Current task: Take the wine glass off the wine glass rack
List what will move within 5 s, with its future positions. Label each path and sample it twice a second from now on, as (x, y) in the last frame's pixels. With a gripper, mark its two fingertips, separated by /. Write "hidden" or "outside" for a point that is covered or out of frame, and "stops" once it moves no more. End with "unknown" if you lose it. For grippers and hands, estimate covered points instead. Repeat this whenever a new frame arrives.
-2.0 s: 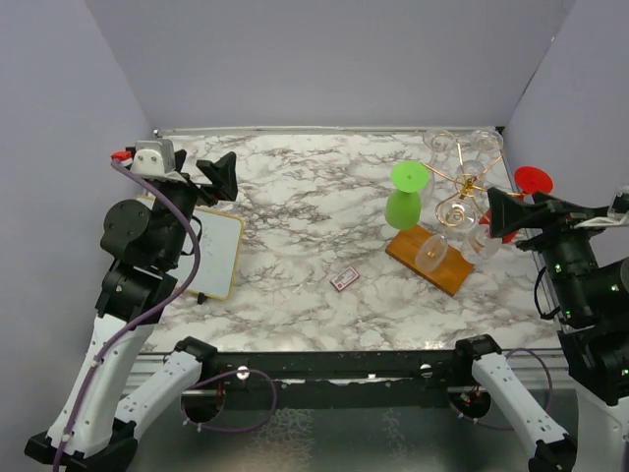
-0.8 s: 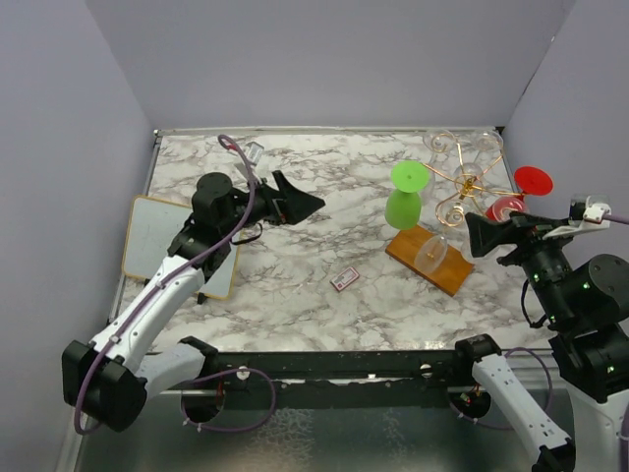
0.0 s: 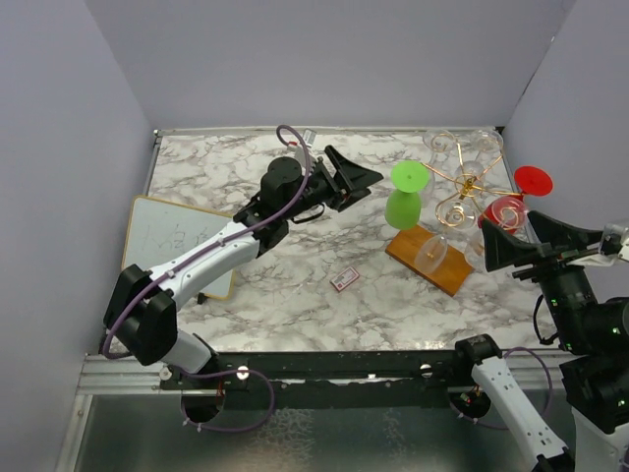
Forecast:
green wine glass: (405, 200) (405, 200) (405, 200) (407, 196) (410, 192) (419, 178) (423, 185) (426, 194) (393, 223) (326, 197) (331, 205)
robot's left gripper: (371, 188)/(381, 175) (386, 188)/(394, 178) (395, 179)/(399, 174) (400, 178)/(400, 177) (402, 173)/(402, 173) (409, 160)/(409, 160) (418, 165)/(418, 165) (418, 177)/(418, 177) (386, 212)/(386, 212) (325, 231)/(325, 231) (327, 252)/(327, 252)
robot's right gripper: (487, 214)/(529, 207) (490, 218)/(533, 210) (489, 219)/(532, 211) (491, 221)/(534, 213) (491, 221)/(534, 213) (493, 222)/(536, 214) (494, 223)/(537, 215) (494, 223)/(537, 215) (489, 222)/(532, 213) (416, 247)/(433, 204) (370, 240)/(367, 211)

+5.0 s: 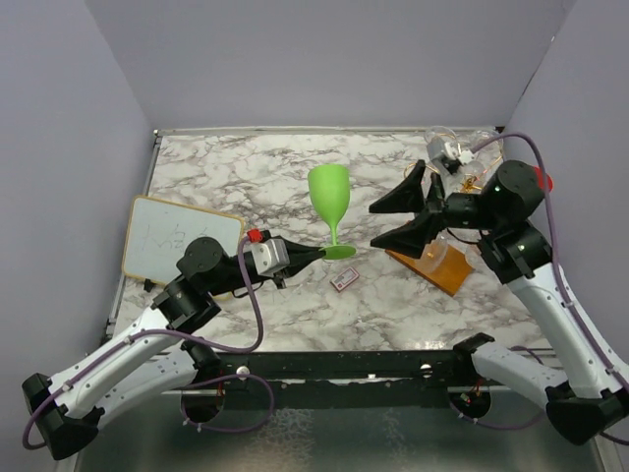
green wine glass: (331, 206) (325, 209) (324, 211) (323, 213) (344, 227) (356, 232) (353, 231) (346, 230) (325, 220) (305, 207) (291, 176)
robot's left gripper: (327, 252)/(327, 252) (321, 257)/(321, 257) (321, 257)/(321, 257) (320, 237)/(330, 264) (308, 201)/(329, 222) (298, 213)/(324, 217) (310, 225)/(328, 227) (317, 229)/(323, 231) (312, 222)/(312, 222) (280, 202)/(280, 202) (273, 165)/(273, 165)
robot's right gripper: (371, 239)/(369, 210) (333, 256)/(332, 236) (338, 262)/(338, 257) (339, 256)/(339, 256) (371, 269)/(371, 269) (384, 261)/(384, 261) (383, 251)/(383, 251) (379, 249)/(379, 249) (373, 258)/(369, 254) (369, 285)/(365, 255) (382, 282)/(391, 227)

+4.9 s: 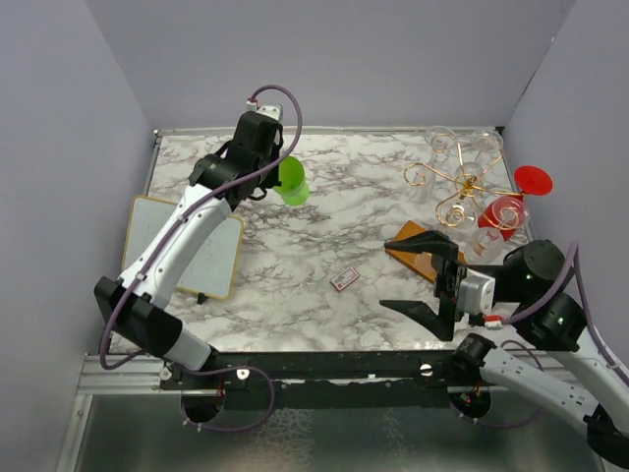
green wine glass: (291, 181) (292, 153) (289, 149) (283, 158) (278, 158) stops
robot's left gripper: (272, 173)/(272, 173) (276, 146)/(276, 146) (273, 139)/(273, 139) (267, 151)/(267, 151) (259, 146)/(278, 147) (253, 142)/(282, 144) (343, 189)/(360, 189) (388, 209)/(405, 211) (374, 206)/(393, 212) (372, 207)/(393, 214) (371, 210)/(392, 217)
robot's right gripper: (379, 297)/(383, 245) (393, 169)/(431, 144) (387, 158)/(430, 141) (416, 158)/(462, 140) (419, 169)/(463, 152) (425, 196)/(468, 176) (446, 191)/(492, 180) (430, 202)/(474, 196) (421, 212)/(464, 205) (434, 213)/(480, 207) (432, 219)/(478, 215)

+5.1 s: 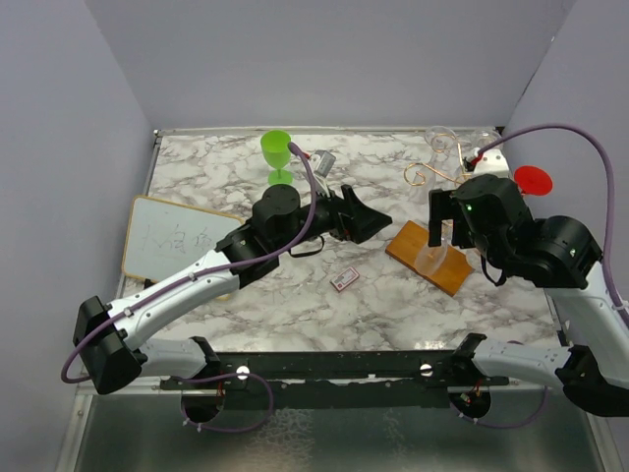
clear champagne flute: (436, 244) (438, 241) (437, 243) (436, 243) (435, 242) (430, 236) (430, 230) (437, 228) (443, 228) (446, 231) (452, 235)
robot's left gripper: (370, 210)/(391, 217) (367, 212)/(388, 219) (367, 212)/(388, 219) (366, 212)/(387, 219) (366, 211)/(387, 218) (361, 212)/(384, 220) stops
robot's right gripper: (432, 221)/(477, 217) (434, 213)/(480, 213) (433, 210)/(476, 210) (437, 209)/(472, 210) (437, 209)/(469, 208) (429, 199)/(461, 196) (429, 193)/(461, 191) (438, 192)/(472, 191) (448, 193)/(482, 194) (449, 194)/(483, 195) (460, 201)/(495, 202)

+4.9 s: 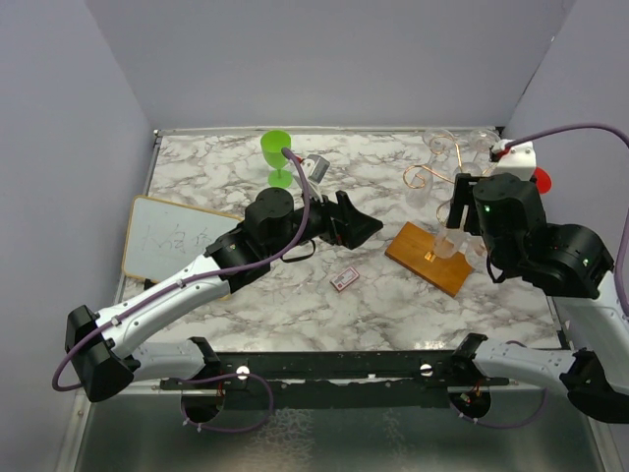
clear champagne flute: (452, 233) (451, 242) (423, 259) (381, 255) (373, 236) (370, 232) (371, 235) (372, 235) (370, 231) (346, 203) hidden
robot's left gripper: (356, 213)/(382, 222) (361, 214)/(386, 222) (354, 223)/(378, 229) (321, 236)/(337, 240) (325, 245)/(336, 247) (338, 247)/(342, 247) (336, 243)/(334, 245) (337, 247)/(337, 247) (340, 241)/(340, 241) (312, 204)/(312, 204) (304, 190)/(304, 190)
robot's right gripper: (457, 198)/(492, 200) (461, 210)/(494, 210) (436, 222)/(464, 219) (413, 209)/(437, 210) (414, 189)/(434, 193) (417, 192)/(435, 197) (433, 195)/(443, 203) (444, 197)/(450, 205) (448, 195)/(464, 201) (503, 186)/(526, 188) (521, 186)/(551, 187)

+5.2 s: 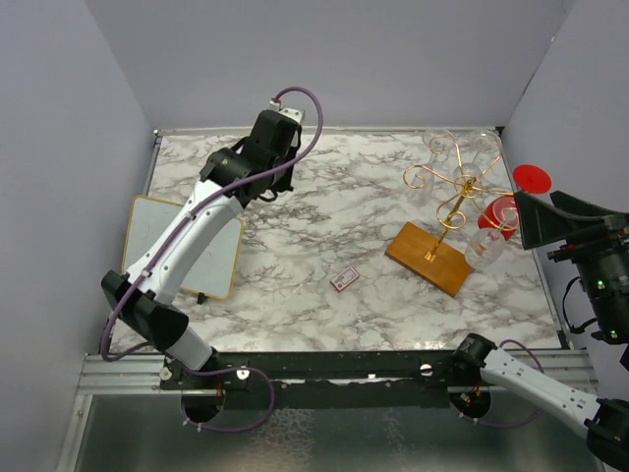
robot's left gripper: (284, 178)/(285, 178) (292, 177)/(292, 178) (283, 182)/(283, 182) (277, 174)/(290, 178) (268, 159)/(290, 165) (267, 164)/(297, 172) (283, 194)/(310, 209) (294, 212)/(317, 229) (301, 227)/(322, 251) (302, 231)/(322, 256) (301, 231)/(322, 256)
robot's right gripper: (519, 188)/(552, 188) (520, 191)/(554, 190) (518, 192)/(553, 190) (514, 192)/(550, 191) (497, 192)/(534, 191) (451, 196)/(493, 190) (420, 183)/(466, 178) (409, 143)/(455, 139) (411, 127)/(454, 124) (416, 128)/(458, 124) (416, 129)/(456, 122)

